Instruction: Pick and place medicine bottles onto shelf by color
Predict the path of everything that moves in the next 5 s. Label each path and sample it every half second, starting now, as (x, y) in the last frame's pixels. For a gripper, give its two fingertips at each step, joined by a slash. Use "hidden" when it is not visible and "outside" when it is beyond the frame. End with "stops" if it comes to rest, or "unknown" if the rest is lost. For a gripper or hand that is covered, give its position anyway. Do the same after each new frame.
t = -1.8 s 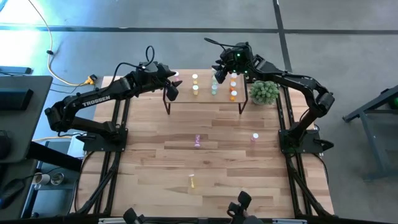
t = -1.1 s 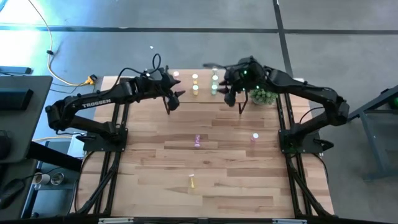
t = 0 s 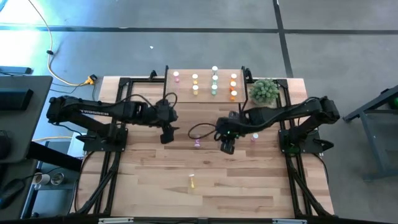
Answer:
robot's left gripper: (178, 118)/(179, 128) (175, 139)/(175, 149) (172, 147)/(172, 159) (172, 148)/(172, 159) (172, 148)/(172, 159) (173, 146)/(173, 157) (177, 136)/(178, 147) (179, 126)/(181, 137) (179, 116)/(181, 126) (179, 109)/(182, 119) (179, 110)/(182, 120)
robot's right gripper: (220, 139)/(222, 134) (232, 142)/(235, 136) (249, 144)/(253, 140) (258, 152)/(262, 148) (259, 149)/(263, 146) (255, 147)/(259, 143) (254, 143)/(259, 139) (254, 141)/(260, 137) (252, 138)/(258, 134) (251, 136)/(256, 133) (250, 137)/(253, 136)

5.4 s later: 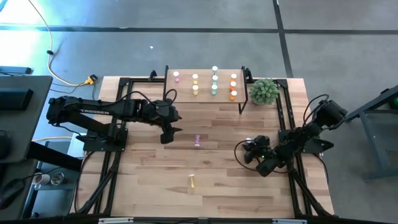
pink bottle with white cap: (248, 141) (229, 146) (215, 152) (203, 159) (191, 164) (188, 159) (187, 154) (187, 151) (187, 151) (186, 150) (186, 147)
robot's left gripper: (181, 119)/(182, 129) (181, 129)/(181, 138) (178, 143)/(178, 152) (181, 153)/(180, 162) (183, 151)/(181, 160) (186, 151)/(183, 160) (187, 146)/(185, 155) stops
robot's right gripper: (242, 144)/(244, 142) (225, 151)/(226, 149) (210, 157)/(211, 154) (201, 167)/(202, 164) (189, 172)/(189, 169) (186, 164)/(187, 162) (184, 160)/(184, 158) (186, 159)/(186, 156) (186, 159)/(186, 156) (186, 159)/(186, 156) (186, 158)/(186, 153)

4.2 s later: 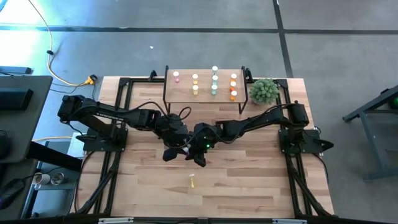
pink bottle with white cap: (187, 151) (186, 149) (186, 146) (186, 144) (183, 128) (180, 112) (177, 96) hidden hidden hidden hidden
robot's left gripper: (187, 148)/(186, 154) (187, 149)/(186, 153) (186, 145)/(185, 150) (185, 142)/(185, 146) (184, 140)/(184, 144) (180, 125)/(181, 130) (175, 96)/(177, 100) (172, 78)/(175, 82) (175, 84)/(178, 88) stops
robot's right gripper: (186, 159)/(186, 156) (186, 159)/(186, 156) (189, 157)/(189, 151) (192, 155)/(193, 149) (198, 152)/(200, 146) (206, 136)/(208, 129) (212, 114)/(215, 107) (214, 105)/(217, 99) (216, 102)/(220, 95) stops

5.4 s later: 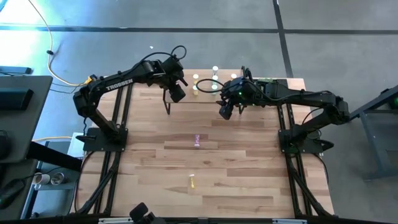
robot's left gripper: (175, 85)/(178, 89) (174, 82)/(178, 89) (171, 78)/(175, 85) (171, 95)/(174, 103) (169, 118)/(171, 125) (166, 136)/(167, 143) (161, 142)/(162, 149) stops
robot's right gripper: (217, 102)/(220, 95) (217, 102)/(220, 95) (216, 104)/(220, 98) (215, 119)/(219, 113) (211, 139)/(214, 133) (198, 162)/(202, 157) (189, 176)/(192, 169) (192, 183)/(196, 176) (189, 186)/(193, 180) stops

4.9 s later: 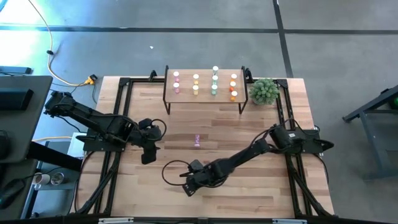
yellow bottle with white cap: hidden hidden hidden hidden hidden (182, 174) (183, 161) (183, 150) (182, 141) (181, 138) (180, 138)
robot's left gripper: (159, 141)/(160, 148) (158, 141)/(159, 149) (152, 149)/(153, 157) (151, 149)/(151, 157) (149, 153)/(148, 161) (162, 157)/(159, 165) (176, 149)/(173, 158) (181, 139)/(179, 147) (181, 134)/(179, 142) stops
robot's right gripper: (190, 184)/(195, 180) (194, 185)/(198, 181) (197, 184)/(200, 182) (197, 185)/(200, 182) (194, 184)/(196, 180) (185, 178)/(187, 174) (185, 164)/(186, 159) (186, 150)/(187, 146) (185, 143)/(187, 139) stops

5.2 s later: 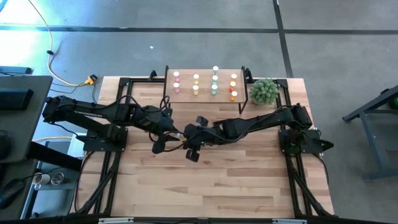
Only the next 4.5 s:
yellow bottle with white cap: (180, 138) (180, 138) (176, 134) (169, 122) (163, 123) (168, 125) (173, 126) (176, 124) (179, 123) (180, 123)
robot's left gripper: (180, 135)/(180, 140) (180, 135)/(179, 140) (175, 131)/(174, 136) (168, 120)/(168, 125) (160, 119)/(160, 124) (164, 122)/(165, 127) (173, 123)/(172, 128) (175, 122)/(174, 128) (178, 120)/(177, 125) (178, 119)/(177, 124)
robot's right gripper: (183, 141)/(185, 137) (184, 143)/(186, 137) (189, 135)/(191, 127) (194, 117)/(195, 109) (192, 126)/(190, 118) (184, 129)/(182, 121) (182, 128)/(181, 121) (178, 128)/(177, 121) (180, 129)/(180, 121) (180, 127)/(180, 123)

